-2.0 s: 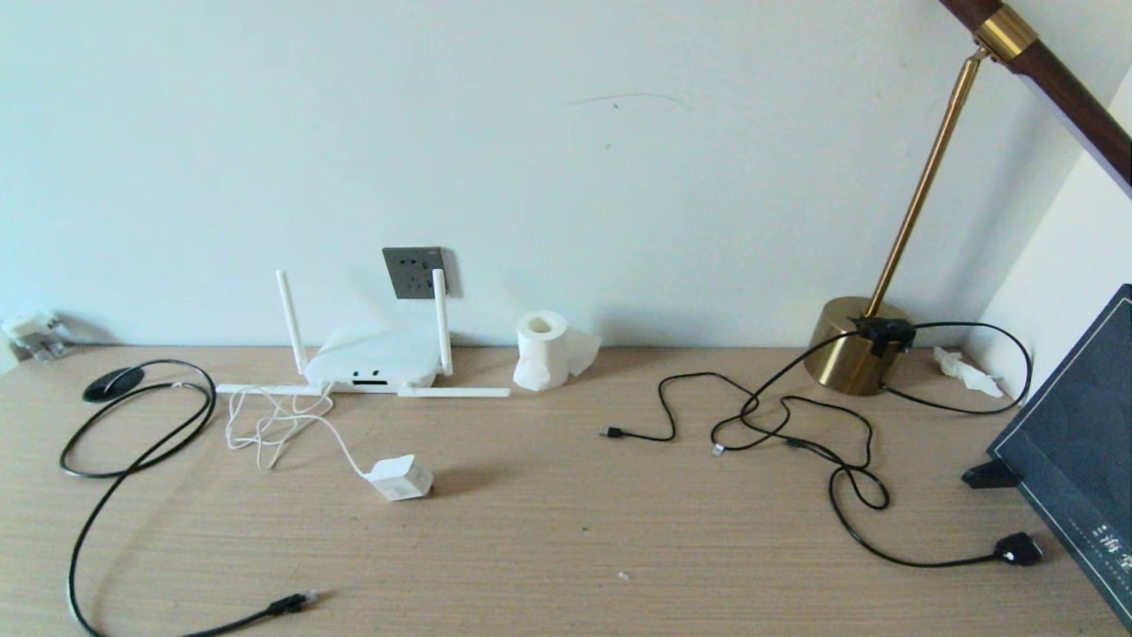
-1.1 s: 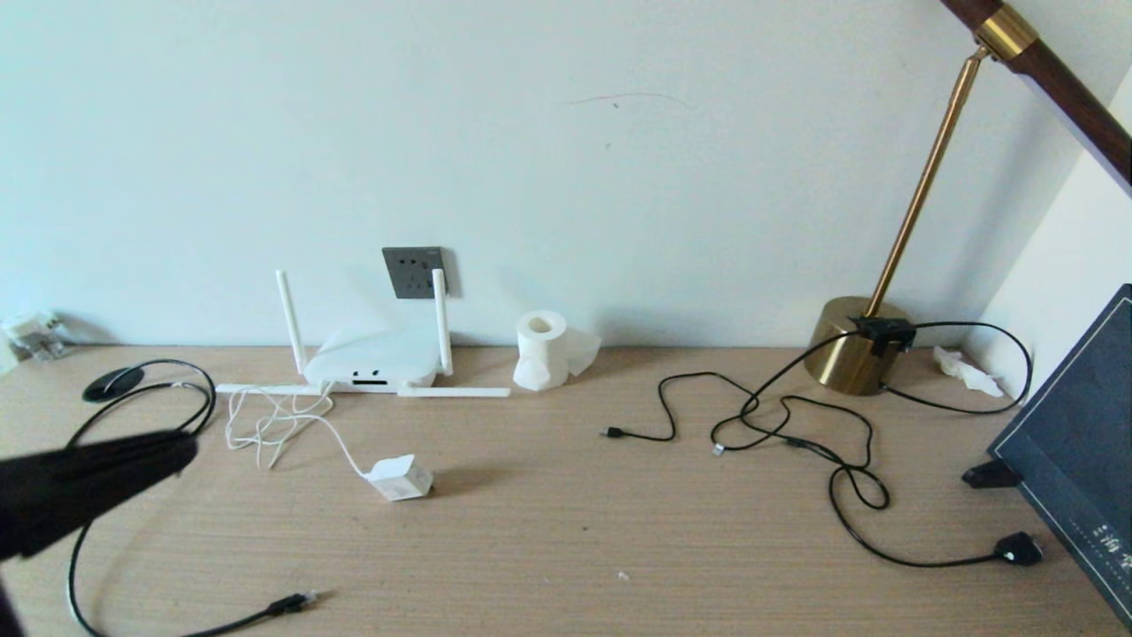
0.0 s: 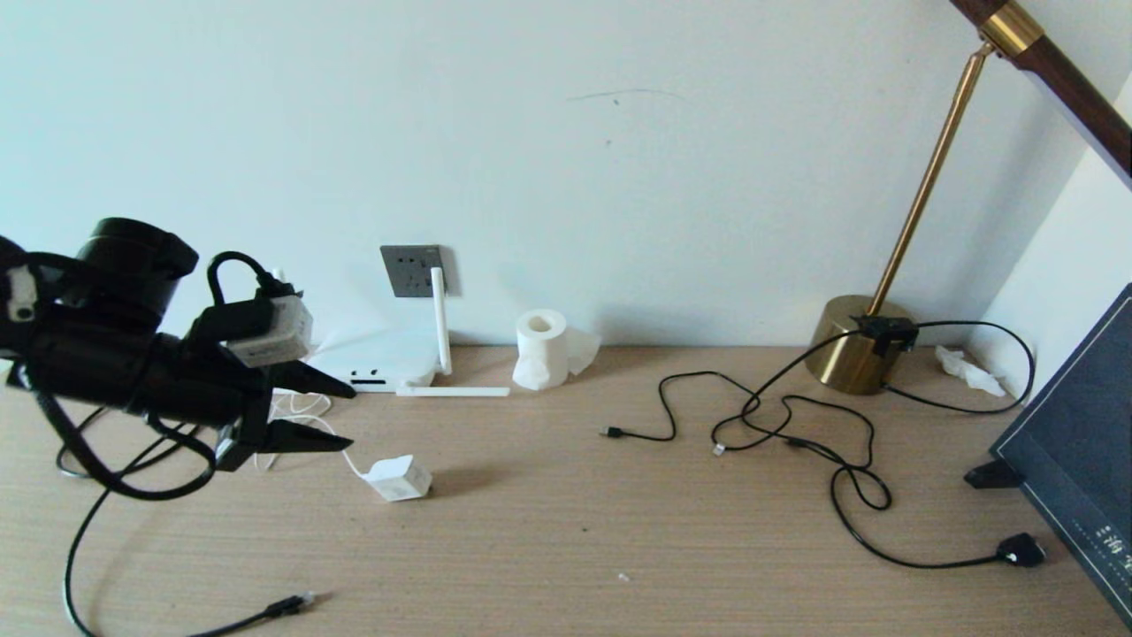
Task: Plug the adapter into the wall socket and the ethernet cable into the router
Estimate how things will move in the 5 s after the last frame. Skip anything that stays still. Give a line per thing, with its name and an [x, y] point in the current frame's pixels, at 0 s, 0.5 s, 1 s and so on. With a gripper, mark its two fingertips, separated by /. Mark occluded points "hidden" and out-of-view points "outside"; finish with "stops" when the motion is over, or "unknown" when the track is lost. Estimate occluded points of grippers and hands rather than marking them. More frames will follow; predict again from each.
white power adapter: [400, 478] [400, 478] [400, 478] [400, 478] [401, 476] [404, 471] [391, 453] [247, 426] [96, 430] [73, 353] [53, 345]
robot's left gripper: [349, 388]/[348, 432] [384, 415]/[369, 485] [399, 420]/[377, 494] [410, 421]/[388, 496] [420, 427]/[397, 500] [418, 450]/[408, 482] [418, 436]/[413, 457] [269, 418]/[268, 430] [137, 401]/[109, 385] [110, 350]/[87, 331] [84, 347]/[67, 329]

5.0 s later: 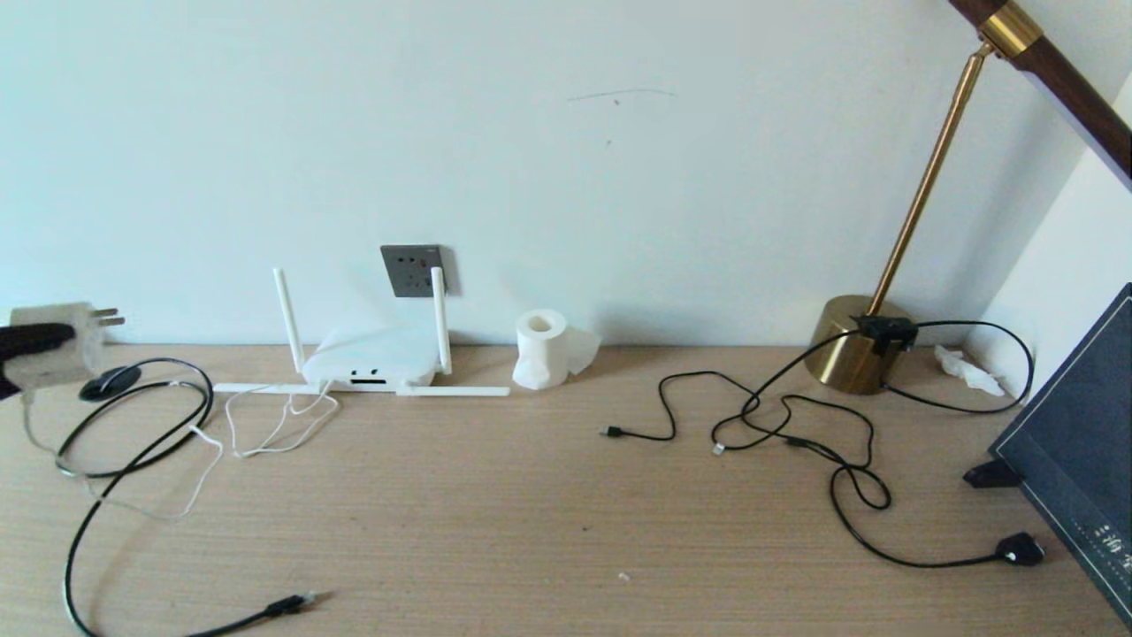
white power adapter: [53, 345] [165, 343] [276, 340] [340, 322] [368, 295] [389, 296] [397, 304] [393, 296] [388, 282] [396, 286] [398, 285]
robot's left gripper: [84, 347]/[67, 329] [137, 408]/[145, 407] [265, 353]/[283, 353] [337, 321]/[358, 322] [369, 284]/[390, 287] [391, 293]/[411, 295] [395, 300]/[415, 302] [392, 301]/[412, 303] [388, 275]/[408, 276] [397, 282]/[416, 283] [398, 283]/[417, 284]

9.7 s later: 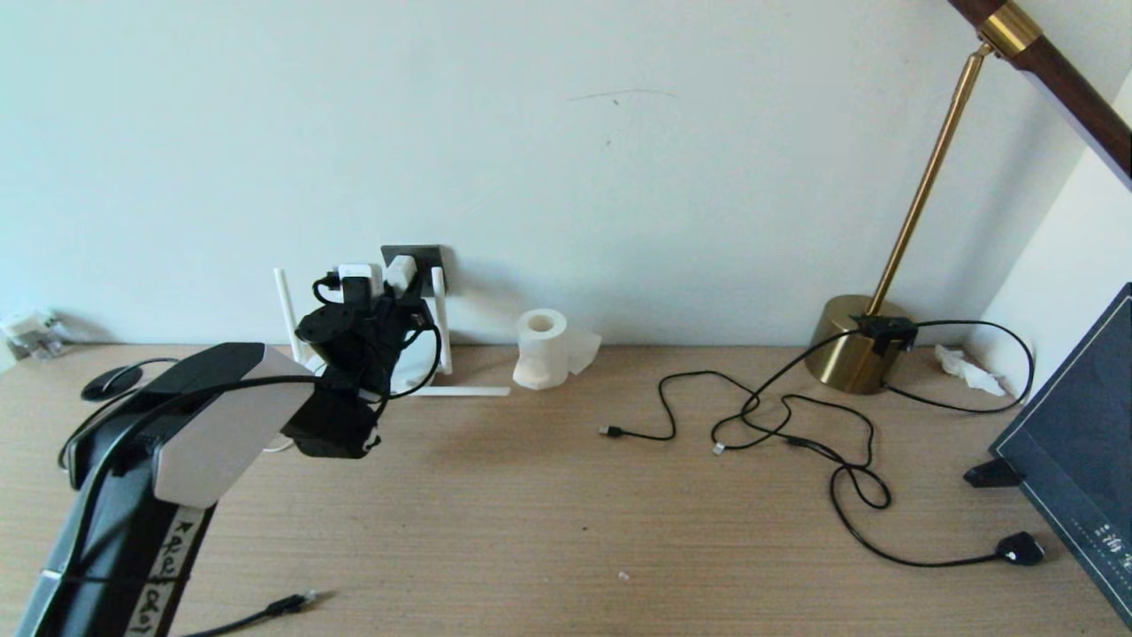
robot's left gripper: [395, 270]/[413, 271] [397, 275]/[416, 275] [401, 277]/[419, 278] [401, 279]/[419, 279] [398, 279]/[416, 280] [398, 280]/[416, 281] [398, 279]/[417, 280] [386, 276]/[427, 278] [378, 273]/[428, 274] [365, 271]/[426, 273] [350, 257]/[418, 259]

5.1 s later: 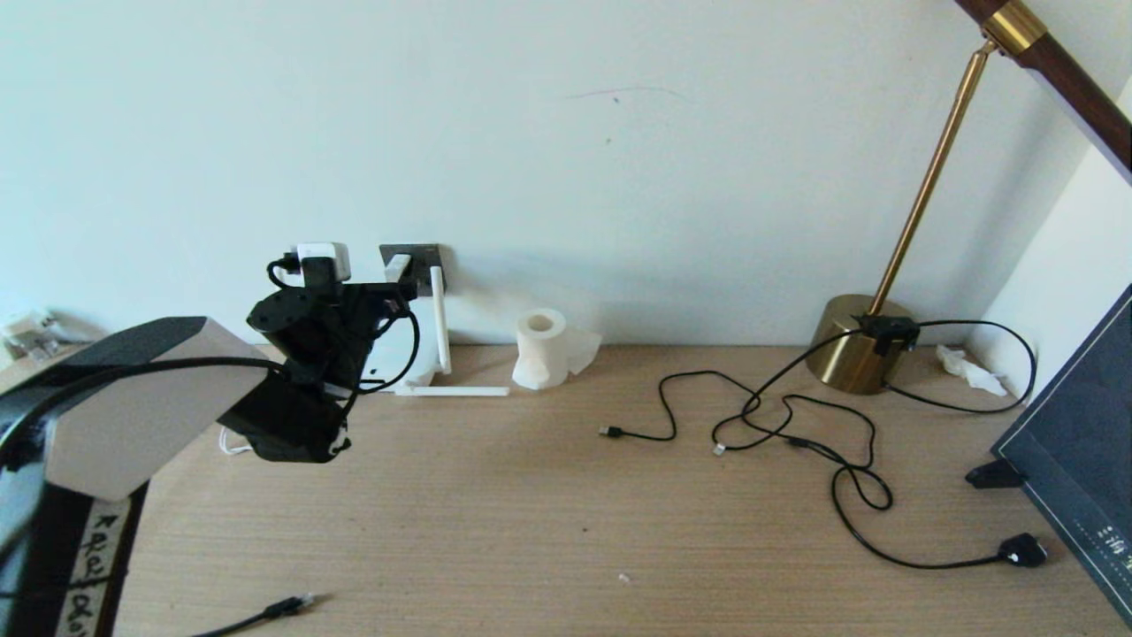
black ethernet cable: [141, 474] [141, 474] [141, 474] [141, 474] [141, 474] [141, 474] [141, 474] [141, 474] [142, 475] [153, 476] [185, 446]
robot's left gripper: [345, 253]/[415, 255] [287, 190]/[375, 195] [186, 255]/[292, 293] [199, 533]/outside [194, 596]/outside [242, 573]/outside [258, 566]/outside [261, 578]/outside [254, 615]/[252, 628] [252, 628]/[251, 632] [351, 487]/[350, 491]

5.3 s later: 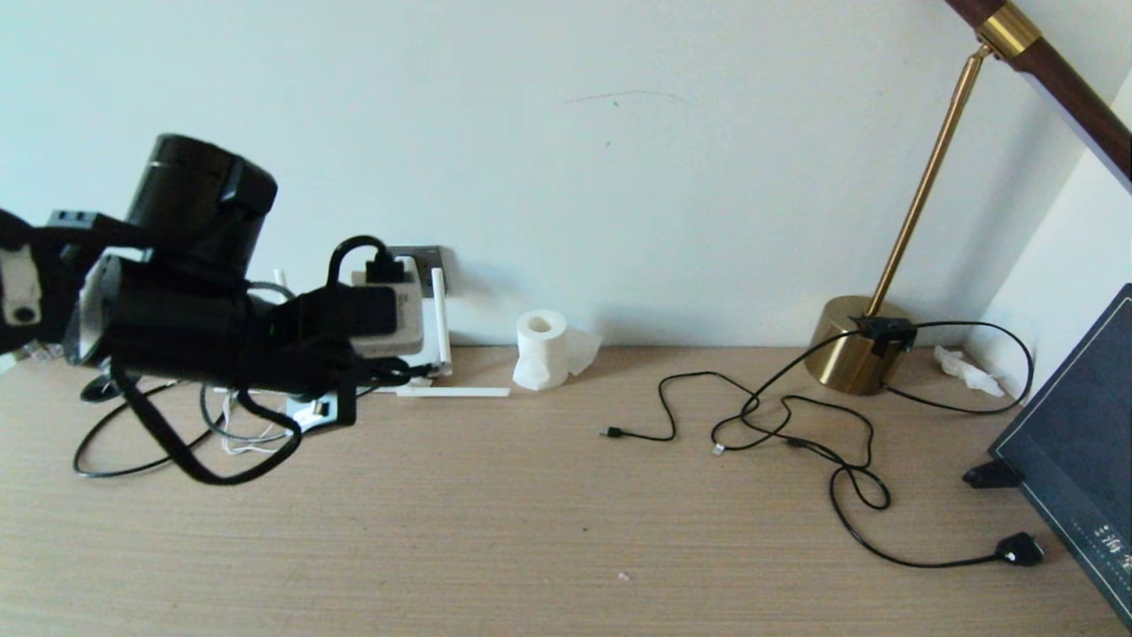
black ethernet cable: [216, 400] [266, 385] [281, 385] [298, 387] [325, 389] [348, 387] [351, 391] [352, 394] [354, 397] stops
robot's left gripper: [404, 363]/[404, 367] [512, 306]/[513, 311] [560, 305]/[561, 310] [593, 305]/[594, 310] [621, 327]/[622, 331] [641, 338]/[642, 342] [646, 344]/[646, 349] [653, 346]/[653, 351] [656, 348]/[656, 353] [662, 363]/[663, 368] [666, 356]/[668, 374]
robot's right gripper: outside outside outside [943, 444]/[943, 444] [762, 370]/[776, 370] [694, 355]/[725, 359] [676, 347]/[711, 354] [664, 350]/[700, 358] [667, 356]/[690, 360] [676, 367]/[680, 367] [674, 371]/[678, 371]

